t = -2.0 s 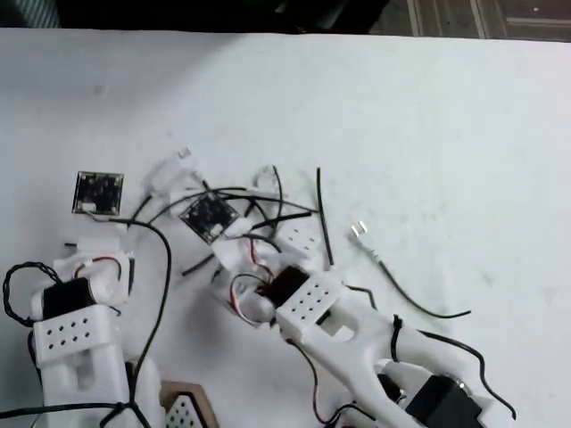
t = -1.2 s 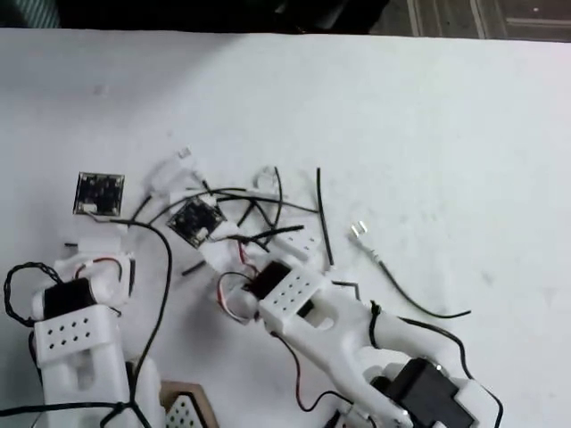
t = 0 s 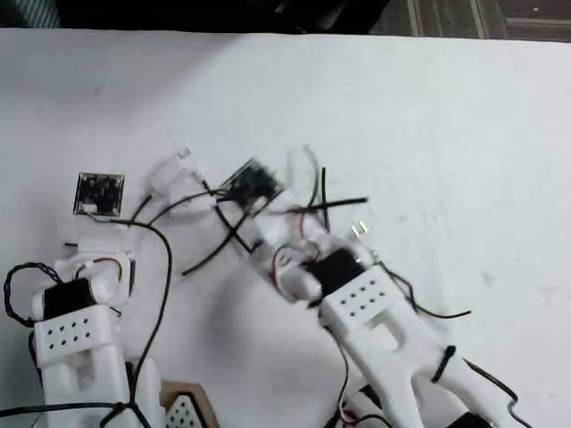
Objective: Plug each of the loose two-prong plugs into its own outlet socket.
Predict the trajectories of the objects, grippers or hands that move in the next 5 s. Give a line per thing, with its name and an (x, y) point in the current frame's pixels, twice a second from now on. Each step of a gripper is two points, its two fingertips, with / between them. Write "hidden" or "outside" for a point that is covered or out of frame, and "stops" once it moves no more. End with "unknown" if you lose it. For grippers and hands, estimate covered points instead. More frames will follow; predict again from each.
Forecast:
white socket with inserted plug and two black cords: (285, 232) (332, 155) (339, 139) (333, 142) stops
right gripper: (273, 242)/(297, 226) (318, 162)/(346, 151) (325, 145)/(351, 136) (319, 150)/(349, 143) (314, 176)/(345, 168) (315, 236)/(343, 228) (319, 279)/(346, 270) (311, 293)/(340, 284) (311, 300)/(342, 290) (313, 300)/(343, 291) (316, 300)/(344, 291)

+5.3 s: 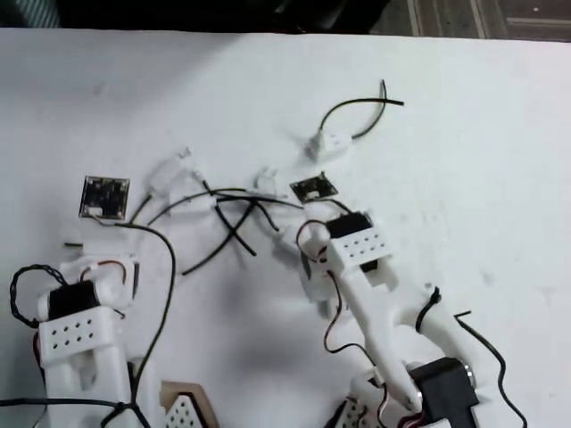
white socket with straight black cord: (333, 280) (332, 281) (331, 273) (316, 273) (282, 308) (248, 319) (240, 303) (233, 287) (225, 270) (223, 274) (223, 276)
white two-prong plug with straight black cord: (205, 185) (205, 185) (205, 185) (205, 185) (205, 185) (205, 185) (203, 181) (200, 177) stops
right gripper: (318, 300)/(344, 291) (318, 301)/(345, 292) (320, 294)/(346, 286) (314, 292)/(333, 280) (298, 324)/(302, 297) (269, 327)/(261, 302) (260, 312)/(253, 287) (250, 298)/(245, 273) (241, 283)/(237, 258) (217, 282)/(227, 260) (196, 283)/(225, 258)

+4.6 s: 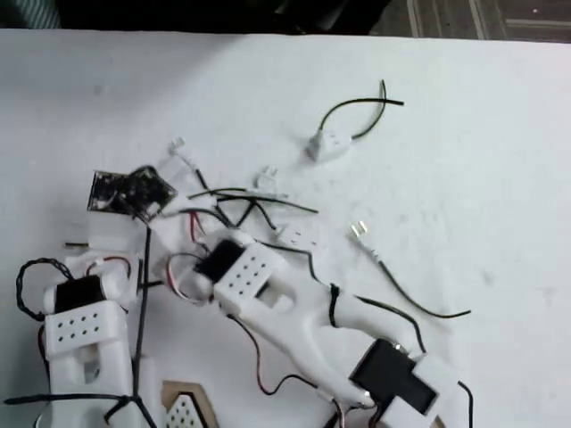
white socket with straight black cord: (223, 275) (223, 276) (221, 273) (219, 269) (215, 268) (212, 272) (218, 285) (231, 285) (239, 284) (237, 274) (237, 269)
left gripper: (116, 248)/(125, 248) (119, 248)/(128, 248) (114, 249)/(123, 249) (110, 250)/(119, 250) (91, 253)/(100, 252) (74, 256)/(83, 254) stops
right gripper: (211, 283)/(225, 261) (192, 284)/(225, 257) (196, 290)/(230, 262) (201, 297)/(235, 268) (201, 282)/(235, 257) (204, 271)/(235, 250) (221, 291)/(241, 272) (241, 291)/(257, 275) (262, 291)/(273, 279) (269, 282)/(284, 271) (256, 270)/(287, 254)

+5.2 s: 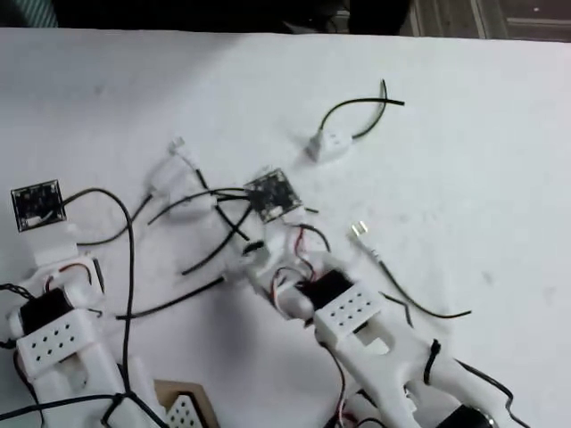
white socket with straight black cord: (238, 270) (236, 274) (241, 282) stops
right gripper: (249, 266)/(287, 247) (232, 277)/(268, 256) (228, 292)/(260, 264) (243, 282)/(279, 259) (320, 267)/(356, 257) (362, 264)/(399, 266) (360, 265)/(397, 266) (346, 261)/(382, 258) (353, 247)/(385, 243) (377, 240)/(403, 237) (399, 245)/(426, 242)

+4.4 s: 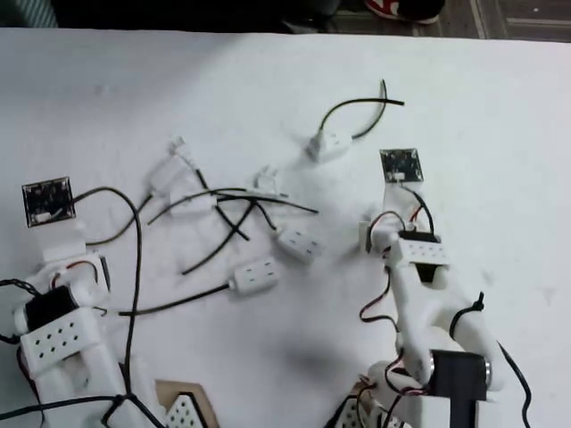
white two-prong plug with curved black cord: hidden hidden (404, 244) (404, 244) (384, 257) (378, 254) (383, 247) (386, 249) (390, 265) stops
right gripper: (372, 239)/(399, 235) (394, 244)/(421, 241) (417, 249)/(443, 247) (410, 265)/(429, 261) (386, 262)/(399, 258) (385, 236)/(395, 233) (391, 223)/(401, 220) (403, 233)/(413, 227) (428, 268)/(441, 255) (436, 273)/(447, 254) (420, 280)/(425, 254)

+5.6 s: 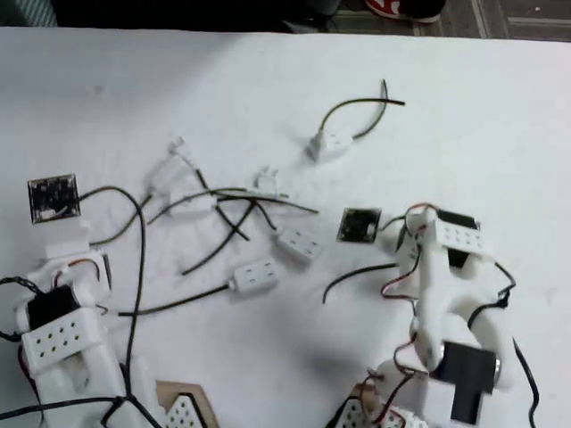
white two-prong plug with curved black cord: (386, 268) (377, 277) (390, 260) (392, 261) (393, 264) (380, 253) (341, 210) (329, 226) (337, 230) (335, 229) (332, 228)
right gripper: (408, 280)/(410, 262) (401, 292)/(407, 283) (403, 285)/(411, 278) (402, 286)/(411, 280) (405, 290)/(413, 284) (393, 282)/(402, 276) (351, 242)/(360, 238) (342, 254)/(352, 250) (349, 258)/(359, 253) stops

